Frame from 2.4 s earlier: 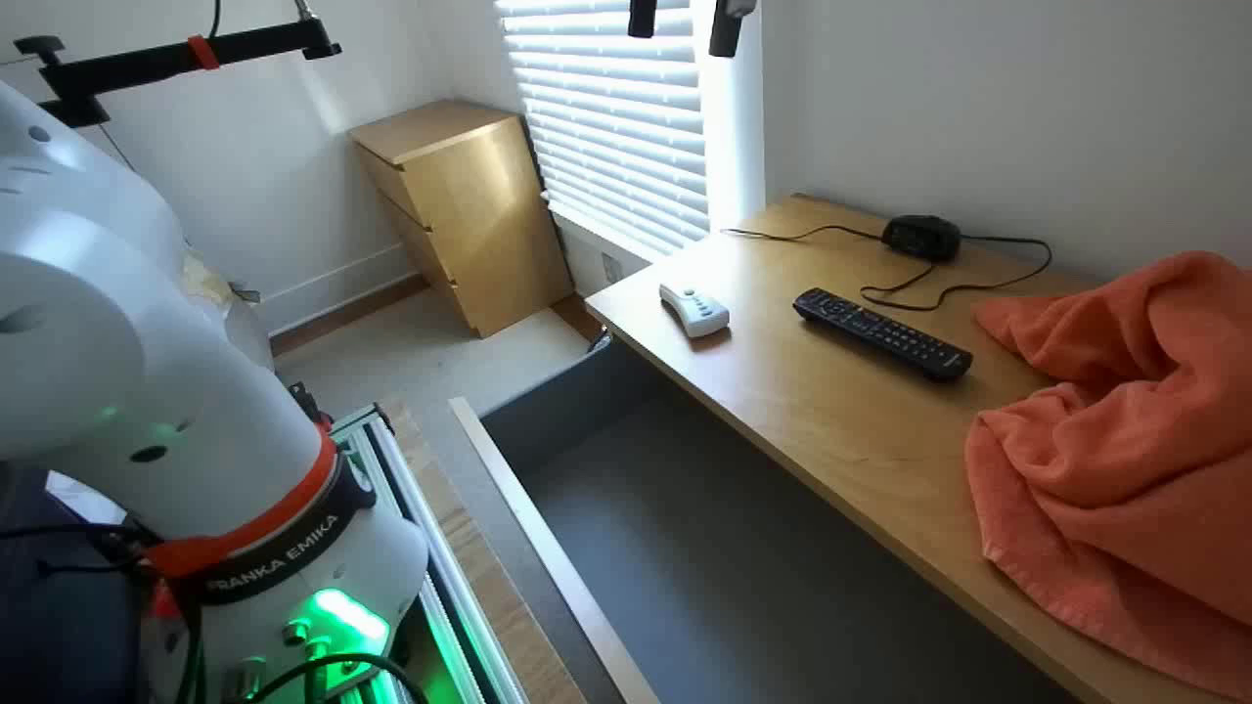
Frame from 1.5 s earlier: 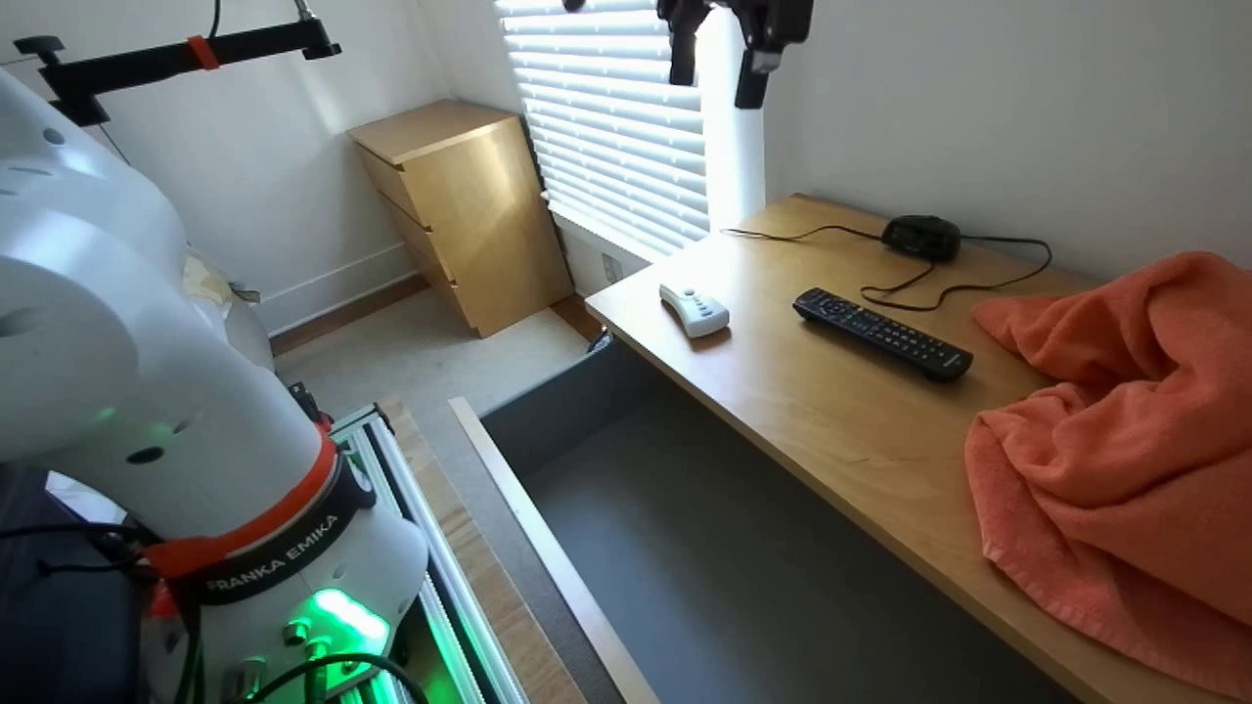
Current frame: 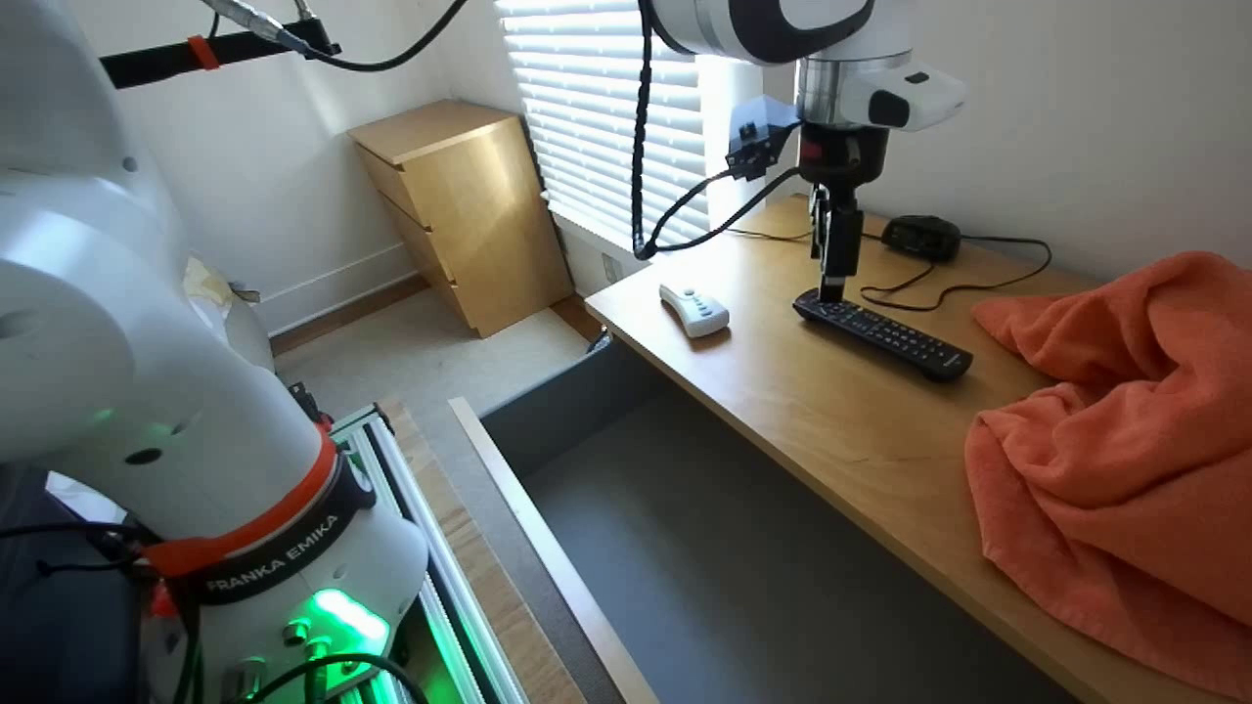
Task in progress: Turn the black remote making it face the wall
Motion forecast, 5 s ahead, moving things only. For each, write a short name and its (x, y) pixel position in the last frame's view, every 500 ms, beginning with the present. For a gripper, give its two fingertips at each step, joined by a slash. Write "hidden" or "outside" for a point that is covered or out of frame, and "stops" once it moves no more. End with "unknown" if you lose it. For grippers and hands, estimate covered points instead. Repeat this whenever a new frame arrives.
black remote: (882, 332) (883, 332) (885, 330) (886, 330) (886, 330) (893, 329) (901, 327) (906, 325) (882, 329) (860, 328) (851, 322)
gripper: (830, 300)/(819, 260) (847, 346)/(846, 309) (853, 343)/(861, 305) (860, 330)/(874, 293) (859, 336)/(886, 301) (865, 332)/(891, 314) (881, 321)/(919, 308) (876, 323)/(922, 319) (861, 325)/(907, 326) (845, 321)/(888, 329) (839, 316)/(879, 327)

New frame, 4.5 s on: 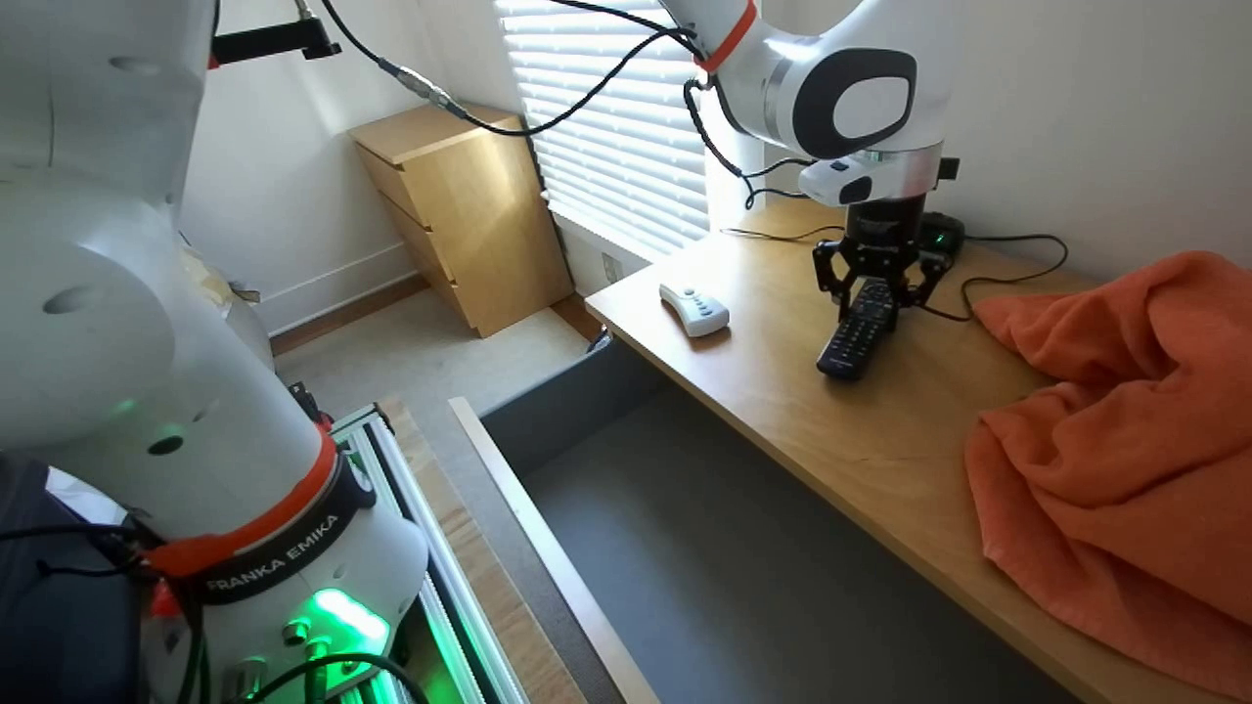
gripper: (845, 322)/(889, 329) (839, 316)/(880, 327) (839, 314)/(878, 326) (846, 317)/(885, 331) (846, 291)/(913, 312) (869, 247)/(953, 253) (868, 251)/(952, 244) (846, 276)/(912, 256) (836, 285)/(877, 258) (851, 281)/(859, 250) (871, 261)/(850, 232)

